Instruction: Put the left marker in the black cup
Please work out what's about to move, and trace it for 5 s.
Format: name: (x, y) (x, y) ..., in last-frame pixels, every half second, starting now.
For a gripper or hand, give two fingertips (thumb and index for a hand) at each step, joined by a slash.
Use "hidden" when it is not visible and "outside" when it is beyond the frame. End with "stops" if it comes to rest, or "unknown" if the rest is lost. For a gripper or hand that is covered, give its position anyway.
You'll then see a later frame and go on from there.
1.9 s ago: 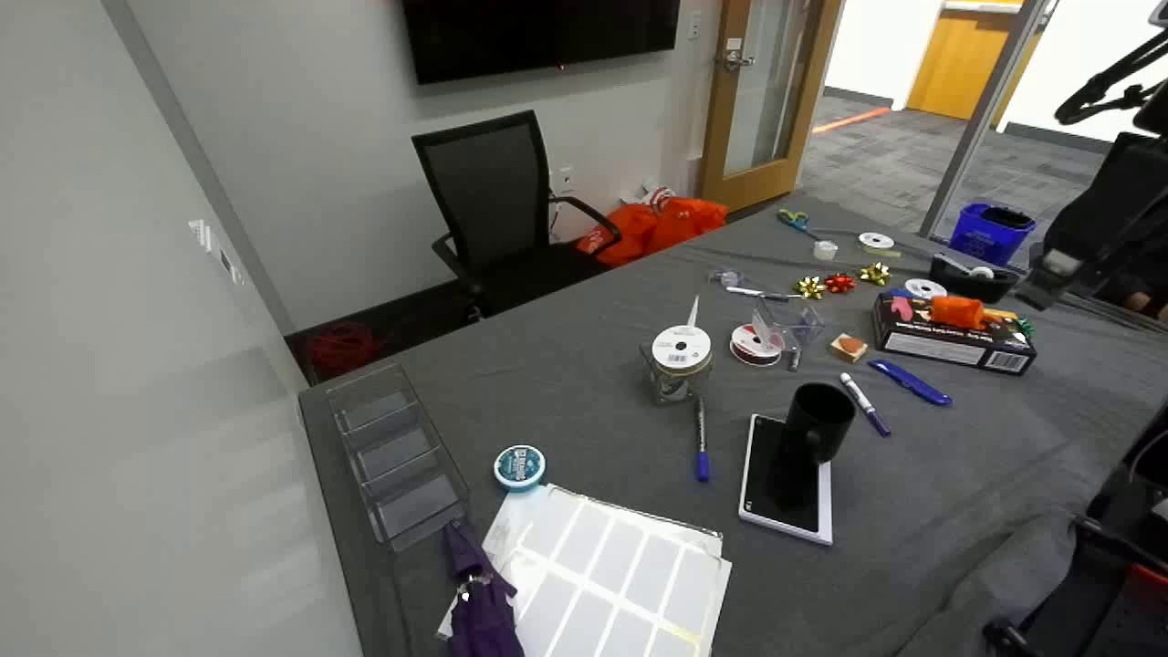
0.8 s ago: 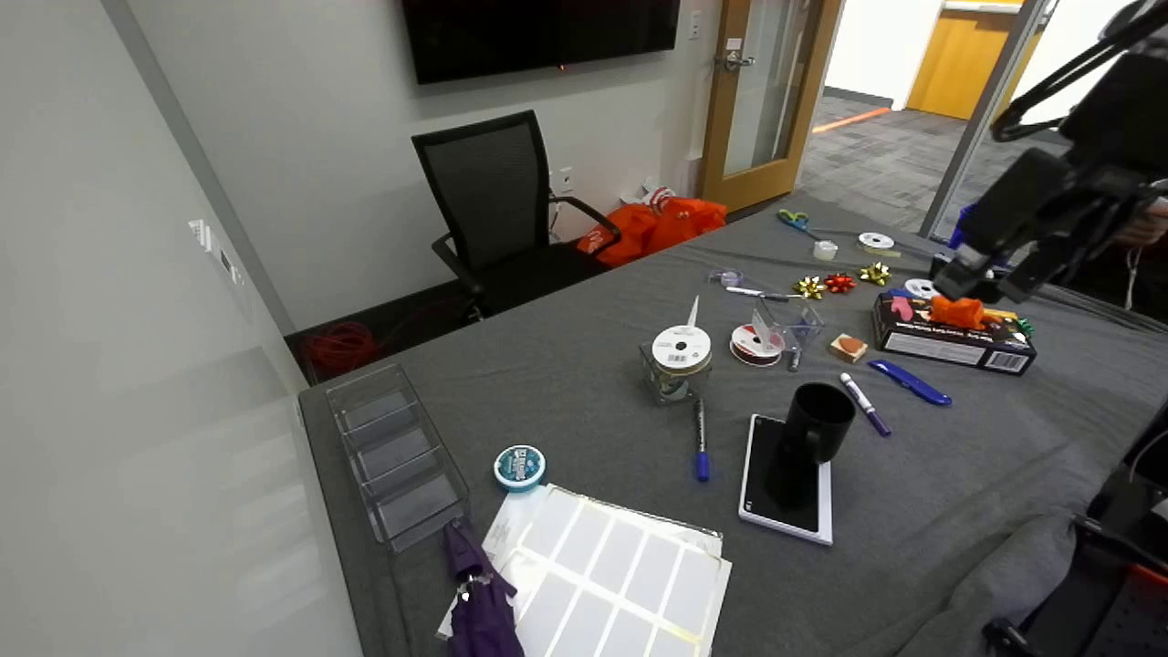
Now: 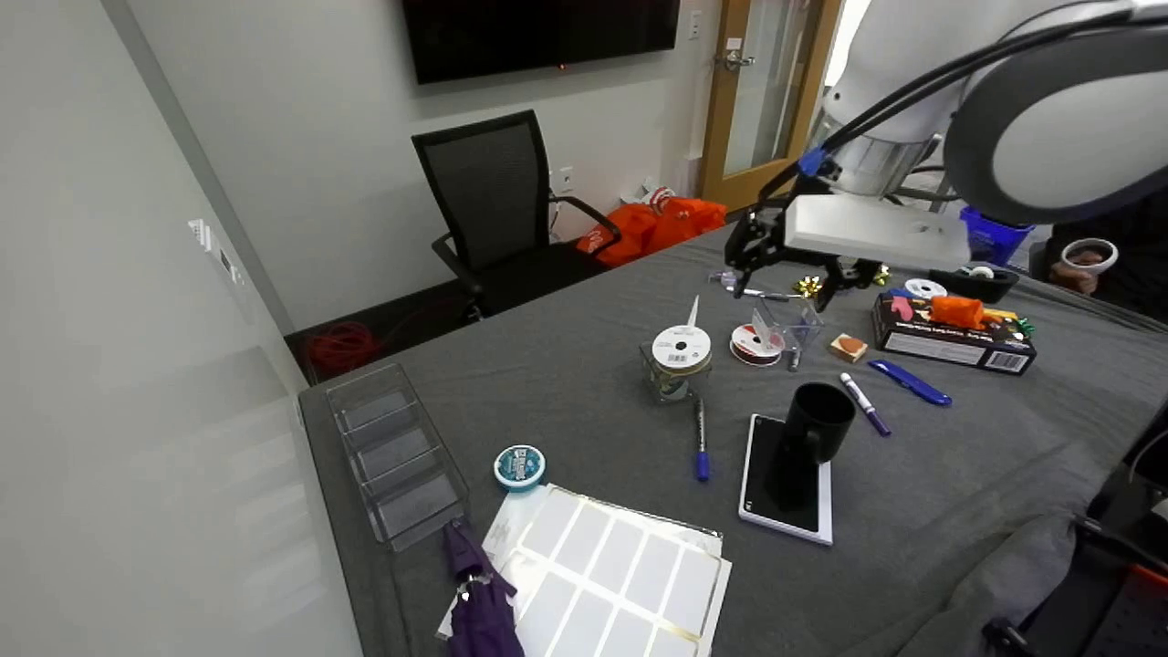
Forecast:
human hand: (1088, 266)/(1058, 274) outside outside outside outside (1117, 205)/(1103, 219) (1093, 221)/(1082, 235) (1091, 226)/(1077, 242) (1093, 232)/(1079, 246) stops
gripper: (813, 300)/(740, 288) (786, 331)/(720, 322) (778, 357)/(713, 356) (774, 357)/(710, 356) (771, 368)/(714, 375) (755, 384)/(703, 388) (747, 402)/(695, 403) (739, 412)/(686, 412) (735, 416)/(683, 415) (719, 423)/(693, 423) (717, 424)/(686, 422)

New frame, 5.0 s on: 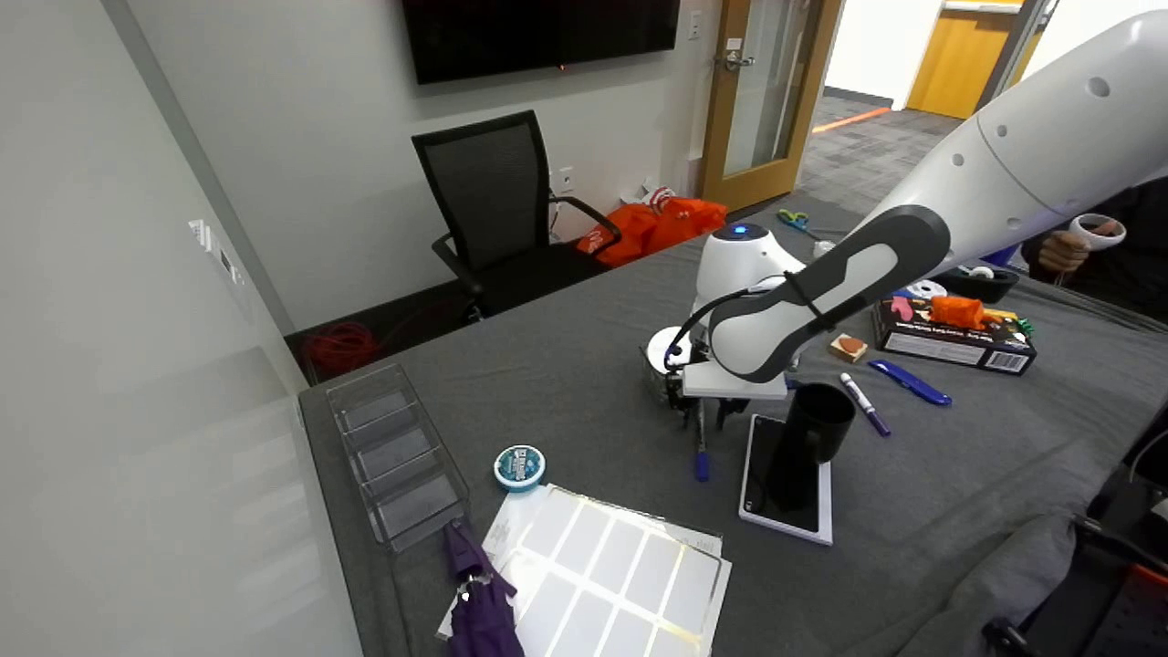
blue-capped marker: (703, 442) (706, 440) (714, 431) (734, 418) (798, 391) (852, 386) (878, 409) (872, 429) (851, 420) (841, 414) (844, 406)
human hand: (1088, 235)/(1071, 252) (1109, 214)/(1095, 232) (1136, 188)/(1122, 206) (1157, 168)/(1144, 184) outside outside outside (1161, 169)/(1156, 190) (1155, 169)/(1155, 188) stops
gripper: (717, 424)/(686, 422) (705, 423)/(696, 423) (706, 414)/(696, 413) (728, 401)/(718, 401) (780, 368)/(769, 368) (842, 362)/(832, 364) (868, 397)/(857, 399) (857, 421)/(846, 422) (838, 412)/(827, 413) (836, 410)/(824, 410) (847, 411)/(835, 411)

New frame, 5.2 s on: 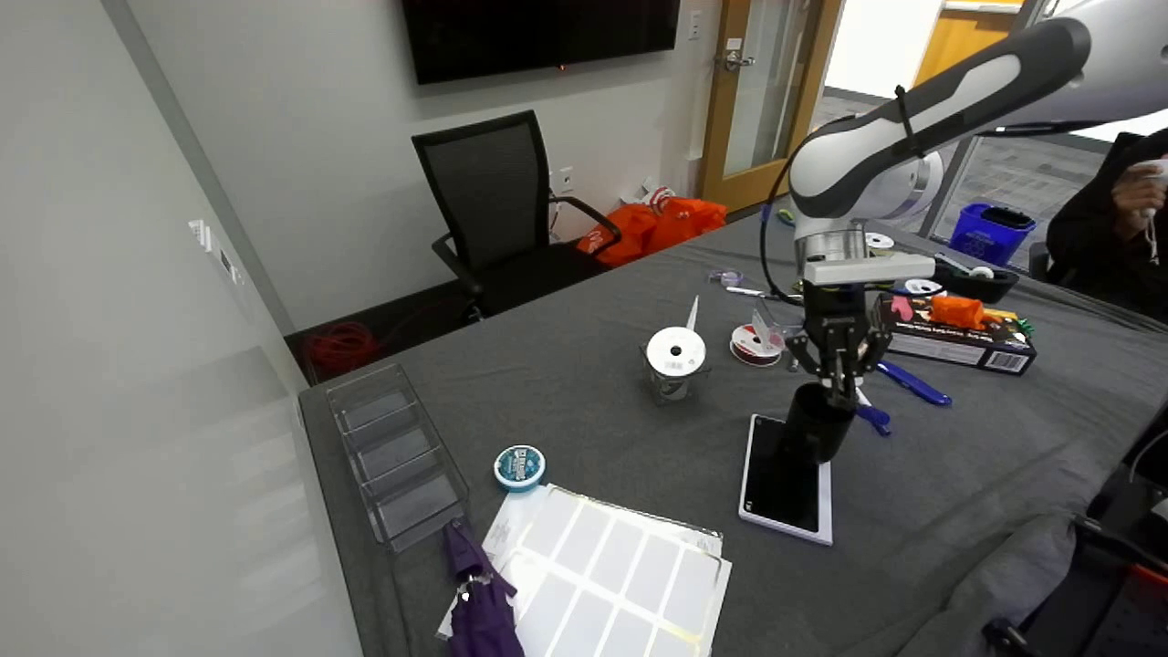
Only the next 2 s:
blue-capped marker: (847, 401) (839, 397) (832, 414) stops
gripper: (849, 405)/(837, 405) (841, 398)/(829, 398) (842, 420)/(827, 421) (851, 408)/(803, 410) (857, 404)/(794, 407)

